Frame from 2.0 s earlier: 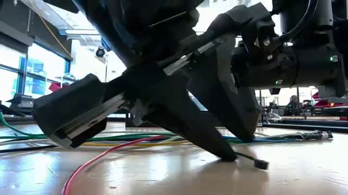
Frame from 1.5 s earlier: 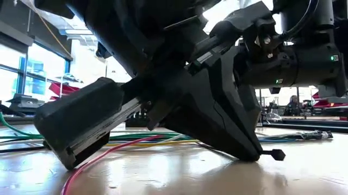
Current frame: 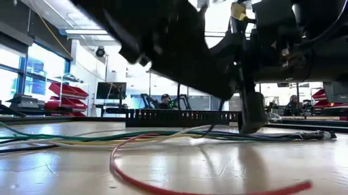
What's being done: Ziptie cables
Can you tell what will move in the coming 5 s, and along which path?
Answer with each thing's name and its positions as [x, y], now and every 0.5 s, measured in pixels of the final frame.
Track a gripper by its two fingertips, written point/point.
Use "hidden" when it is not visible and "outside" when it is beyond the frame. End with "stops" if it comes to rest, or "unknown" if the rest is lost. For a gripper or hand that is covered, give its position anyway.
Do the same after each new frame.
black zip tie: [204, 118] [197, 106] [196, 103] [194, 102] [192, 102] [191, 102] [192, 103] [192, 106] [191, 107] [191, 104] [191, 101]
left gripper: [226, 100]/[230, 95] [208, 69]/[211, 63] [208, 61]/[211, 55] [204, 60]/[207, 54] [200, 62]/[203, 55] [200, 62]/[203, 56] [200, 65]/[203, 59] [199, 71]/[202, 64] stops
right gripper: [188, 62]/[182, 69] [181, 63]/[176, 69] [184, 65]/[175, 74] [183, 65]/[176, 74] [180, 64]/[176, 72] [181, 64]/[177, 72] [181, 65]/[178, 72] [183, 66]/[180, 74] [185, 66]/[183, 74] [184, 62]/[182, 70] [183, 56]/[182, 63]

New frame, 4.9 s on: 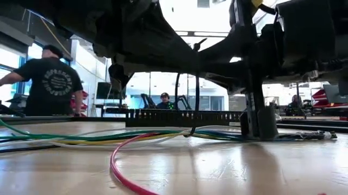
black zip tie: [191, 102] [191, 100] [191, 101] [191, 103] [191, 103] [190, 101] [189, 100] [189, 102] [187, 103] [184, 100] [179, 96]
left gripper: [198, 71]/[200, 64] [197, 72]/[200, 65] [197, 73]/[200, 66] [197, 73]/[200, 66] [196, 73]/[199, 67] [197, 74]/[200, 67] [197, 74]/[199, 68] [196, 76]/[199, 69] [196, 74]/[199, 67] [195, 72]/[198, 65] [187, 72]/[190, 67]
right gripper: [183, 59]/[181, 67] [187, 48]/[187, 55] [188, 49]/[188, 56] [185, 51]/[183, 70] [184, 60]/[176, 85] [184, 62]/[180, 77] [185, 58]/[183, 67] [186, 55]/[185, 63] [186, 53]/[187, 72] [207, 51]/[206, 72] [212, 33]/[211, 50]

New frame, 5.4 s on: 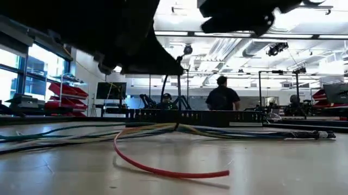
multicolored cable bundle: [152, 132] [152, 131] [152, 132] [151, 129] [146, 130] [145, 130] [145, 129] [144, 124] [141, 128] [141, 128] [141, 124]
black zip tie: [173, 93] [172, 94] [167, 94] [162, 92] [170, 92] [172, 92] [170, 91] [170, 87] [169, 91] [167, 91] [166, 87]
left gripper: [181, 74]/[183, 70] [180, 77]/[183, 72] [181, 77]/[184, 73] [177, 74]/[179, 69] [172, 75]/[175, 70] [179, 74]/[182, 69] [190, 71]/[194, 67] [184, 64]/[188, 58] [187, 69]/[194, 59] [195, 74]/[197, 65] [187, 71]/[189, 65]
right gripper: [201, 10]/[202, 28] [183, 55]/[191, 64] [179, 62]/[185, 68] [181, 62]/[187, 68] [199, 60]/[204, 67] [200, 59]/[205, 66] [193, 60]/[196, 67] stops

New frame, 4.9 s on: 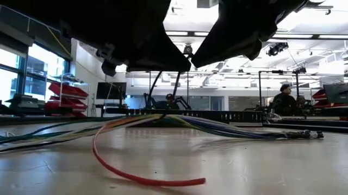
multicolored cable bundle: [141, 123] [139, 129] [139, 128] [139, 128] [139, 123] [136, 92] [139, 94] [139, 94] [139, 94] [139, 93] [141, 91]
black zip tie: [166, 87] [163, 90] [163, 90] [162, 89] [159, 86] [188, 66] [209, 50] [219, 38] [217, 53] [217, 52] [215, 59]
left gripper: [188, 70]/[190, 65] [178, 74]/[181, 69] [178, 73]/[181, 68] [178, 73]/[181, 68] [178, 70]/[181, 66] [172, 67]/[175, 62] [173, 70]/[176, 65] [174, 70]/[177, 66] [174, 70]/[177, 66] [174, 70]/[177, 66] [171, 66]/[173, 61]
right gripper: [191, 60]/[196, 67] [213, 56]/[218, 63] [187, 46]/[194, 60] [175, 55]/[181, 66] [182, 61]/[186, 68] [265, 106]/[269, 111] [289, 16]/[307, 67] [232, 22]/[232, 43] [183, 55]/[191, 72] [176, 53]/[183, 67] [218, 64]/[221, 70]

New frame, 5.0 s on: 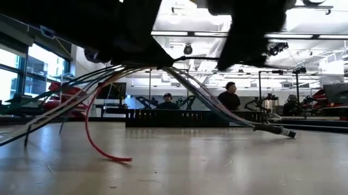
multicolored cable bundle: [141, 91] [141, 94] [144, 94] [144, 94] [160, 101] [156, 106] [152, 111] [150, 111] [147, 109] [139, 109] [138, 108]
black zip tie: [215, 59] [212, 49] [214, 40] [226, 49] [251, 54] [237, 53] [223, 52] [222, 53] [222, 52] [231, 67] [236, 71]
left gripper: [171, 66]/[173, 61] [171, 69]/[174, 64] [173, 71]/[176, 66] [173, 70]/[176, 64] [156, 79]/[160, 74] [167, 72]/[171, 68] [179, 65]/[182, 62] [172, 88]/[183, 83] [173, 89]/[179, 84] [164, 93]/[167, 88] [164, 92]/[167, 88]
right gripper: [218, 64]/[221, 70] [267, 50]/[278, 60] [208, 29]/[212, 49] [182, 57]/[188, 67] [204, 59]/[210, 64] [191, 65]/[195, 70] [178, 72]/[181, 75] [176, 72]/[180, 75] [178, 72]/[182, 75] [205, 73]/[209, 77] [218, 37]/[223, 42]

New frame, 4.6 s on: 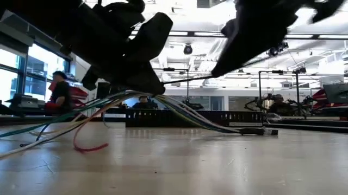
multicolored cable bundle: [138, 109] [138, 108] [140, 104] [140, 103] [138, 105] [158, 136] [162, 135] [162, 137] [162, 137] [145, 140] [145, 140]
black zip tie: [233, 71] [237, 71] [234, 80] [245, 96] [245, 100] [258, 123] [255, 124] [253, 127] [253, 127] [244, 132] [244, 131]
left gripper: [162, 94]/[165, 89] [164, 92]/[167, 87] [171, 85]/[174, 81] [172, 83]/[175, 79] [172, 87]/[176, 81] [159, 96]/[163, 92] [175, 90]/[182, 84] [134, 67]/[142, 57] [125, 131]/[131, 130] [68, 117]/[76, 116] [92, 88]/[99, 86]
right gripper: [212, 73]/[215, 77] [220, 28]/[225, 33] [175, 68]/[182, 79] [175, 72]/[180, 80] [185, 87]/[189, 91] [247, 115]/[252, 120] [226, 109]/[232, 114] [230, 69]/[234, 73] [235, 74]/[238, 77] [245, 73]/[252, 78] [258, 94]/[275, 99]

